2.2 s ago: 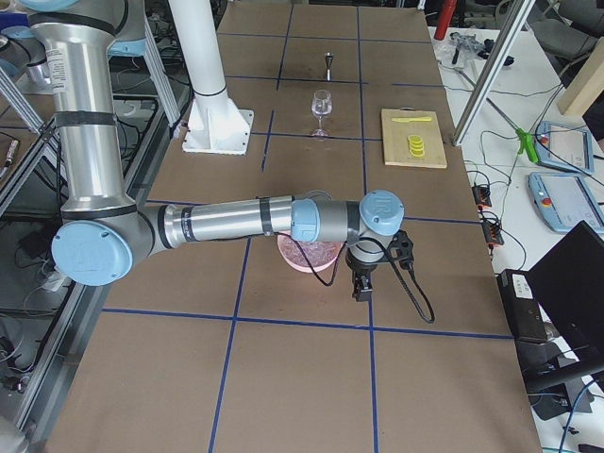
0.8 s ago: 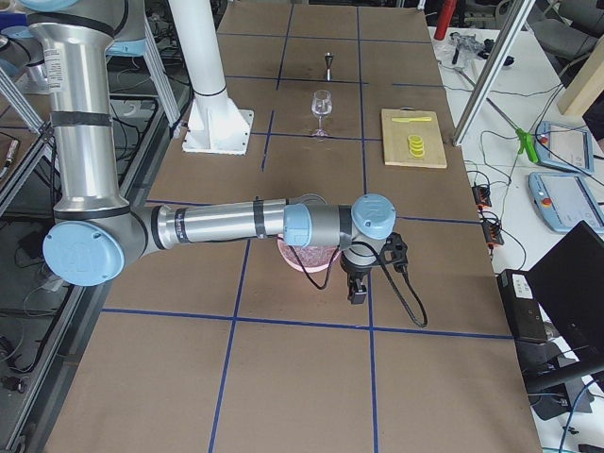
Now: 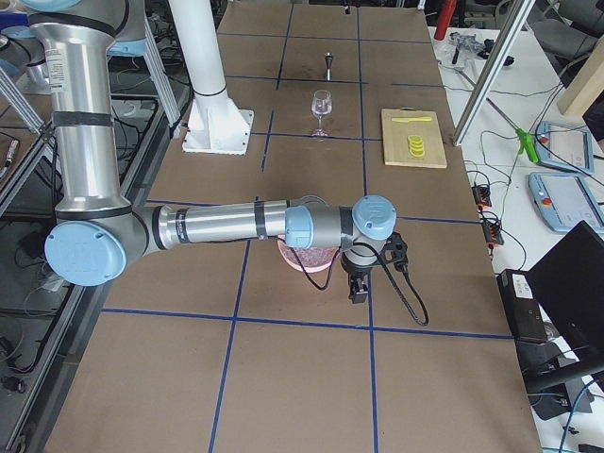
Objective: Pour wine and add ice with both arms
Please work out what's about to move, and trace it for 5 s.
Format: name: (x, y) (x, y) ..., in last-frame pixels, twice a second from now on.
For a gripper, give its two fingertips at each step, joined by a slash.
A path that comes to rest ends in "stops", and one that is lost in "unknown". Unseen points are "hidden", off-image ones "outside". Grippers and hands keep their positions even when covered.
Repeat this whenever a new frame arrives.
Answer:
robot's left gripper: (355, 5)/(346, 12) (348, 33)/(340, 39) (334, 44)/(327, 50) (329, 45)/(324, 53) (323, 49)/(319, 59) (321, 56)/(318, 65) (325, 63)/(322, 72) (326, 66)/(324, 74) stops

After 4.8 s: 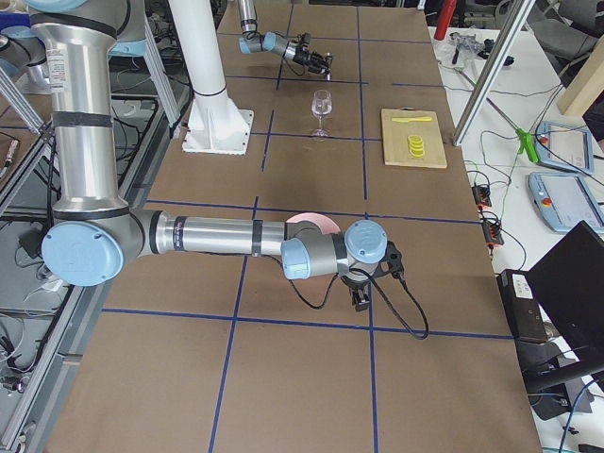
robot's left gripper: (327, 68)/(326, 74) (328, 67)/(327, 73) (328, 68)/(327, 73) (329, 69)/(329, 71) (330, 66)/(330, 68) (333, 66)/(332, 68) (334, 62)/(333, 64) (335, 61)/(333, 64) (334, 62)/(332, 65) (333, 68)/(331, 72) (333, 74)/(330, 78)
robot's right gripper: (344, 271)/(354, 301) (344, 272)/(354, 302) (344, 272)/(354, 303) (344, 272)/(354, 303) (344, 270)/(354, 300) (345, 263)/(356, 293) (345, 258)/(356, 288) stops

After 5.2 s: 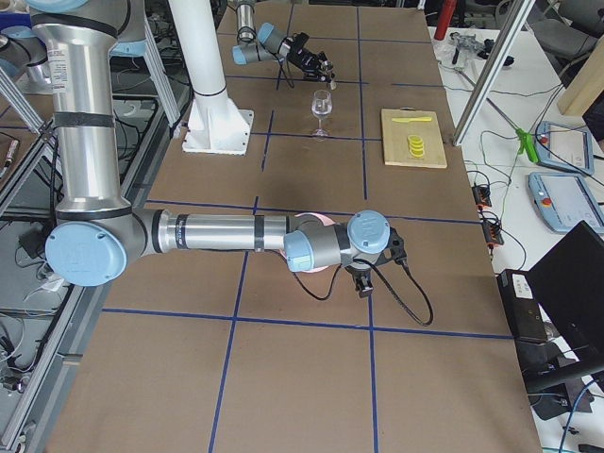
steel jigger: (330, 74) (330, 76) (330, 78) (330, 77) (331, 77) (332, 77) (332, 78) (333, 78) (335, 75) (338, 70) (339, 64)
robot's left gripper: (331, 79)/(329, 83) (330, 86)/(327, 89) (331, 85)/(327, 88) (333, 82)/(329, 85) (335, 83)/(331, 86) (335, 83)/(331, 86) (336, 81)/(332, 83) (336, 80)/(333, 82) (337, 81)/(333, 81) (341, 74)/(337, 76) (342, 67)/(338, 70)

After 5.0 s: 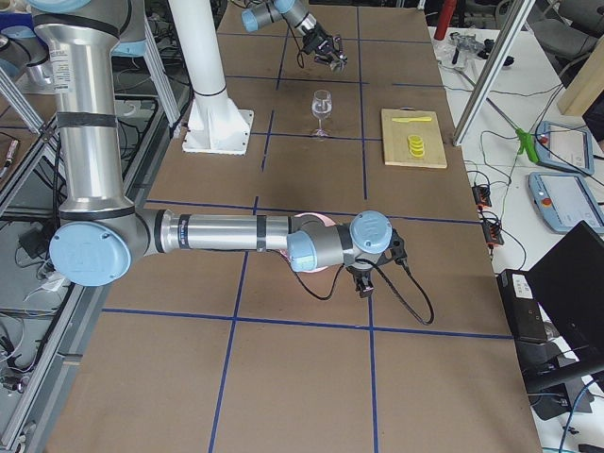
steel jigger: (339, 63) (337, 60) (335, 56) (337, 52) (333, 52) (329, 52) (327, 52) (326, 51) (325, 51) stops
robot's left gripper: (342, 66)/(338, 69) (339, 64)/(335, 67) (335, 62)/(332, 65) (336, 58)/(334, 61) (336, 49)/(335, 51) (331, 52)/(331, 54) (327, 57)/(326, 59) (326, 57)/(325, 59) (326, 54)/(326, 56) stops

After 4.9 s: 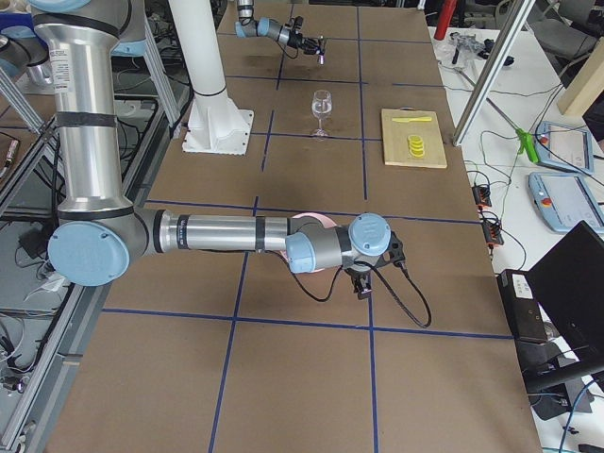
robot's left gripper: (322, 53)/(322, 55) (320, 53)/(320, 55) (317, 54)/(317, 57) (315, 57)/(314, 59) (314, 58)/(313, 60) (313, 58)/(312, 62) (312, 53)/(308, 61) (306, 55)/(300, 63) (303, 44)/(296, 51) (310, 33)/(303, 40) (319, 26)/(310, 34)
robot's right gripper: (345, 260)/(356, 289) (345, 260)/(356, 290) (344, 260)/(355, 290) (344, 261)/(355, 290) (344, 261)/(355, 290) (344, 261)/(355, 290) (345, 260)/(355, 289) (345, 259)/(356, 289) (345, 259)/(356, 289) (345, 248)/(354, 278) (333, 228)/(339, 255)

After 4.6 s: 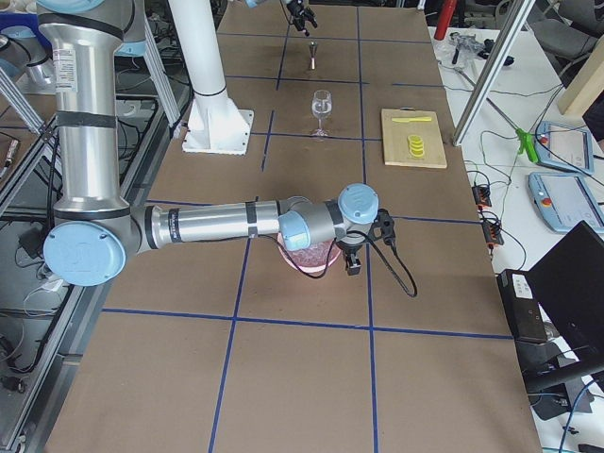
clear ice cube: (312, 251) (312, 251) (312, 251) (312, 251) (316, 234) (322, 206) (327, 172) (330, 127) (326, 98) (323, 93) (322, 99)
robot's left gripper: (312, 31)/(305, 39) (321, 24)/(312, 32) (327, 22)/(319, 29) (329, 22)/(320, 29) (329, 22)/(321, 29) (329, 22)/(321, 29) (326, 20)/(319, 27) (332, 17)/(326, 25) (337, 15)/(330, 23) stops
robot's right gripper: (343, 242)/(350, 271) (329, 227)/(335, 253) (317, 225)/(322, 248) (307, 234)/(311, 255) (306, 241)/(308, 248) (307, 223)/(309, 230) (324, 177)/(324, 183) (329, 122)/(328, 128) (323, 89)/(322, 95) (325, 83)/(323, 89) (326, 73)/(319, 93)

